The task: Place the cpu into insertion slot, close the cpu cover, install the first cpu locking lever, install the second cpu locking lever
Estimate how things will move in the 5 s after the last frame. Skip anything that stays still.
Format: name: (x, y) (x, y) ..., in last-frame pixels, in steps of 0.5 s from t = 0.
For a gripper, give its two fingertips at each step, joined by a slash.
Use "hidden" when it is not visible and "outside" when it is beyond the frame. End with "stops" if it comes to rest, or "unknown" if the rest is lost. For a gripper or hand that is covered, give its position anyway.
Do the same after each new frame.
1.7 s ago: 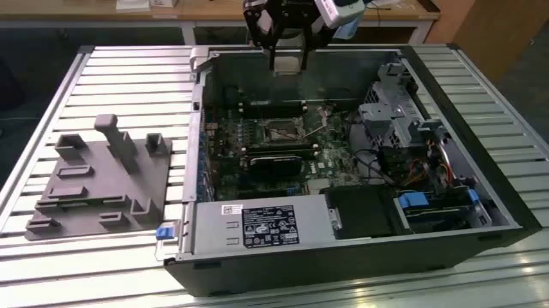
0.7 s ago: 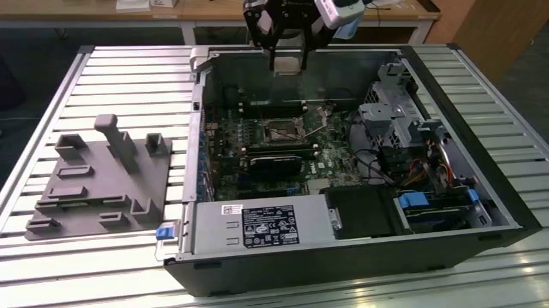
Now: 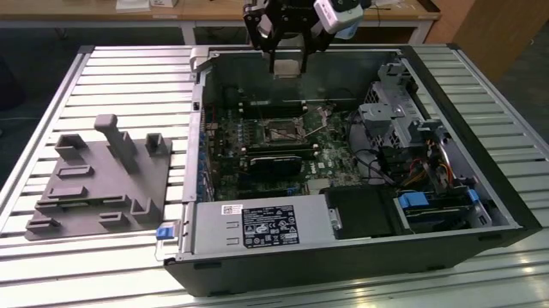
square silver CPU: (287, 68) (286, 73) (286, 76) (286, 79) (286, 81) (286, 84) (286, 87) (286, 90) (286, 93) stops
gripper: (299, 79)/(274, 79) (299, 83)/(274, 83) (298, 86)/(274, 86) (297, 88)/(273, 88) (297, 90)/(273, 90) (297, 92)/(274, 92) (297, 94)/(274, 94) (297, 97)/(274, 97) (297, 100)/(274, 100) (297, 103)/(275, 102) (298, 105)/(275, 103)

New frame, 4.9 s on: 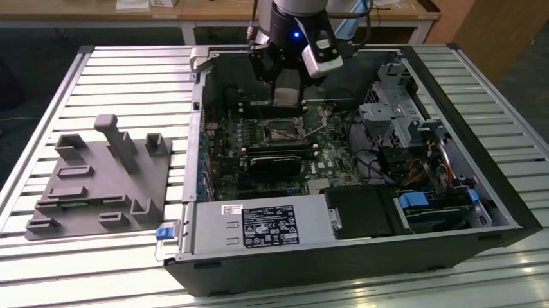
square silver CPU: (286, 97) (286, 99) (286, 101) (286, 102) (286, 103) (286, 104) (286, 106) (286, 107) (286, 109) stops
gripper: (298, 104)/(275, 103) (298, 107)/(276, 104) (298, 109)/(276, 104) (298, 111)/(277, 105) (299, 113)/(278, 106) (299, 115)/(279, 107) (299, 117)/(280, 107) (299, 118)/(281, 108) (298, 121)/(282, 109) (298, 123)/(283, 110) (297, 125)/(284, 111)

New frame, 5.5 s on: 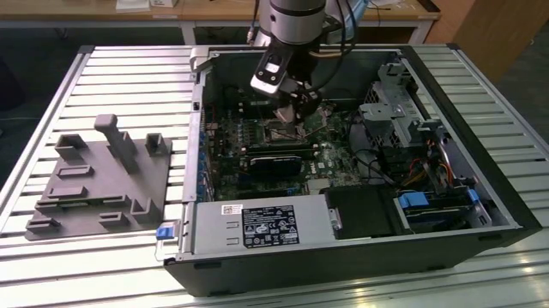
square silver CPU: (287, 114) (287, 115) (288, 117) (288, 119) (289, 120) (289, 121) (288, 121) (287, 121) (287, 121) stops
gripper: (297, 127)/(285, 113) (296, 129)/(287, 114) (295, 131)/(288, 116) (295, 133)/(289, 117) (294, 135)/(290, 119) (293, 136)/(290, 120) (292, 134)/(289, 118) (291, 133)/(287, 117) (289, 134)/(285, 118) stops

